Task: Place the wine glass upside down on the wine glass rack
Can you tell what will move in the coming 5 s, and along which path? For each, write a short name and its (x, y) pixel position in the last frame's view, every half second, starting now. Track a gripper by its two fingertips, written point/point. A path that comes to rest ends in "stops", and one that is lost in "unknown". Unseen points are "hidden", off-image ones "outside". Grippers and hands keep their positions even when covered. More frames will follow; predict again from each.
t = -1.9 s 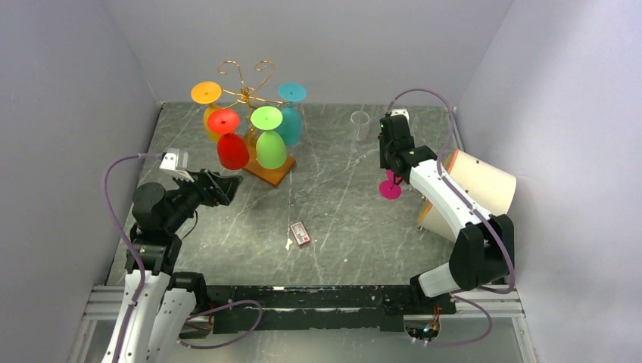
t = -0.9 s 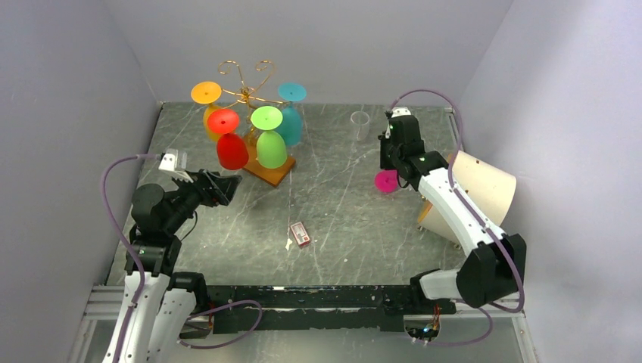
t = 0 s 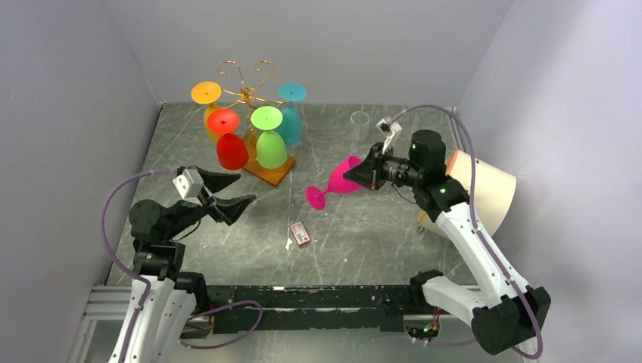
pink wine glass: (337, 181) (317, 200) (299, 213) (298, 203) (296, 200) (296, 200) (294, 198) (285, 183) (245, 142) (185, 79) (157, 48)
robot's left gripper: (240, 175)/(254, 195) (253, 186)/(262, 214) (263, 201)/(264, 232) (265, 205)/(264, 235) (266, 212)/(265, 236) (265, 217)/(265, 229) (264, 224)/(264, 225) (261, 214)/(262, 215) (254, 191)/(254, 191) (211, 114)/(212, 114) (187, 56)/(188, 56)
robot's right gripper: (344, 174)/(344, 174) (329, 189)/(329, 189) (310, 199)/(310, 198) (310, 186)/(310, 185) (308, 184)/(308, 184) (307, 186)/(306, 185) (305, 184)/(305, 182) (312, 176)/(316, 157) (317, 175)/(324, 154) (323, 176)/(334, 155) (330, 179)/(343, 157)

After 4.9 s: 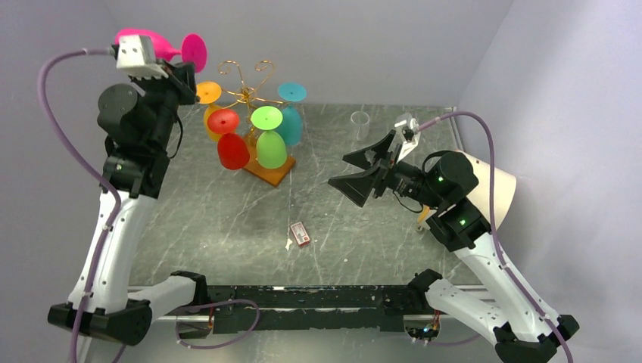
pink wine glass: (157, 47) (149, 56) (183, 64) (200, 72) (206, 77) (216, 79) (228, 80) (233, 77) (233, 73) (230, 71) (227, 71)
robot's left gripper: (190, 62)/(191, 62) (170, 54)/(170, 54) (195, 62)/(195, 61) (203, 64)/(203, 64) (207, 72)/(207, 72) (220, 70)/(220, 70) (229, 71)/(229, 71) (233, 67)/(233, 67) (232, 65)/(232, 64) (229, 63)/(229, 62) (226, 61)/(226, 61)

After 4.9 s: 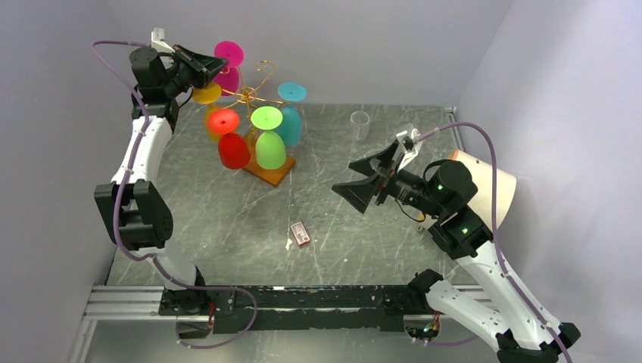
pink wine glass: (228, 70) (224, 76) (223, 79) (224, 79) (223, 79) (222, 85) (223, 87) (226, 90) stops
robot's left gripper: (226, 61)/(226, 61) (222, 61)/(223, 59) (220, 61)/(221, 58) (217, 60)/(218, 54) (212, 60)/(214, 53) (209, 67)/(213, 57) (185, 65)/(197, 47) (163, 98)/(189, 84) (176, 159)/(203, 149) (174, 166)/(204, 159) (188, 164)/(217, 163)
robot's right gripper: (333, 184)/(349, 163) (333, 184)/(349, 163) (333, 184)/(349, 163) (333, 184)/(349, 163) (333, 184)/(348, 164) (331, 182)/(347, 164) (328, 177)/(346, 161) (333, 148)/(360, 143) (340, 125)/(356, 120) (343, 119)/(354, 115) (347, 123)/(352, 121)

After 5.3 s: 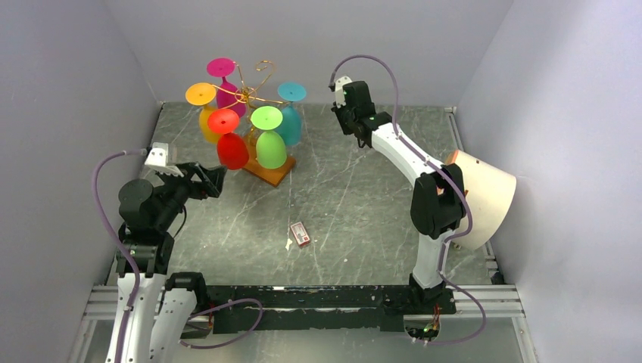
clear wine glass: (358, 131) (357, 140) (348, 164) (329, 180) (312, 187) (304, 189) (298, 188) (295, 188) (292, 186) (285, 177) (258, 122)
robot's left gripper: (199, 162)/(225, 166) (213, 162)/(233, 169) (229, 162)/(242, 172) (246, 169)/(256, 192) (256, 185)/(259, 213) (260, 192)/(260, 219) (265, 193)/(263, 216) (267, 201)/(265, 216) (265, 215)/(264, 217) (263, 212)/(263, 214) (255, 176)/(256, 178)
robot's right gripper: (345, 123)/(347, 122) (349, 133)/(351, 133) (350, 152)/(351, 151) (336, 169)/(337, 168) (333, 175)/(333, 174) (329, 172)/(329, 171) (321, 171)/(321, 170) (316, 173)/(315, 172) (317, 166)/(316, 163) (329, 168)/(331, 153) (330, 170)/(334, 150)

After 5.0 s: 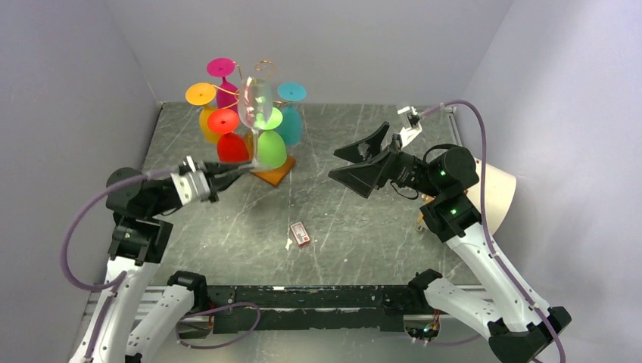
clear wine glass: (256, 116) (236, 58) (236, 39) (238, 45) (241, 51) (245, 63) (246, 69) (249, 73) (254, 77) (261, 79) (264, 76)
robot's left gripper: (251, 161)/(252, 163) (238, 75)/(239, 76) (249, 47)/(250, 48) (245, 38)/(246, 38) (250, 41)/(251, 41) (251, 55)/(251, 55) (247, 60)/(248, 60) (253, 63)/(253, 62) (260, 68)/(260, 67) (265, 67)/(266, 66) (269, 64)/(270, 63)

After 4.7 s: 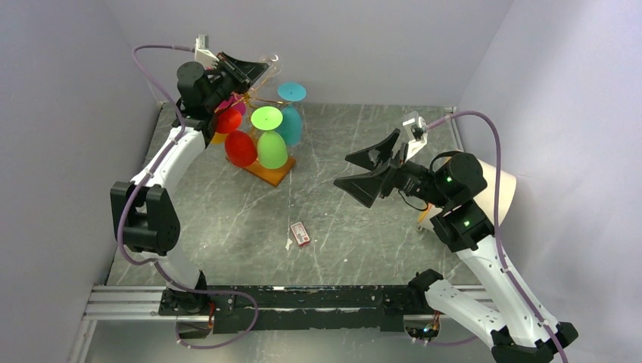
clear wine glass: (264, 78) (265, 74) (263, 73) (260, 75) (264, 72) (264, 71) (265, 69) (263, 67) (259, 71) (253, 78) (251, 80)
robot's left gripper: (268, 66)/(269, 66) (269, 63)/(269, 63) (266, 61)/(266, 61) (261, 64)/(261, 63) (265, 60)/(265, 59) (264, 59)/(264, 58) (260, 55)/(261, 55) (259, 50)/(259, 49) (254, 56)/(255, 54) (248, 61)/(250, 55) (234, 48)/(237, 41)

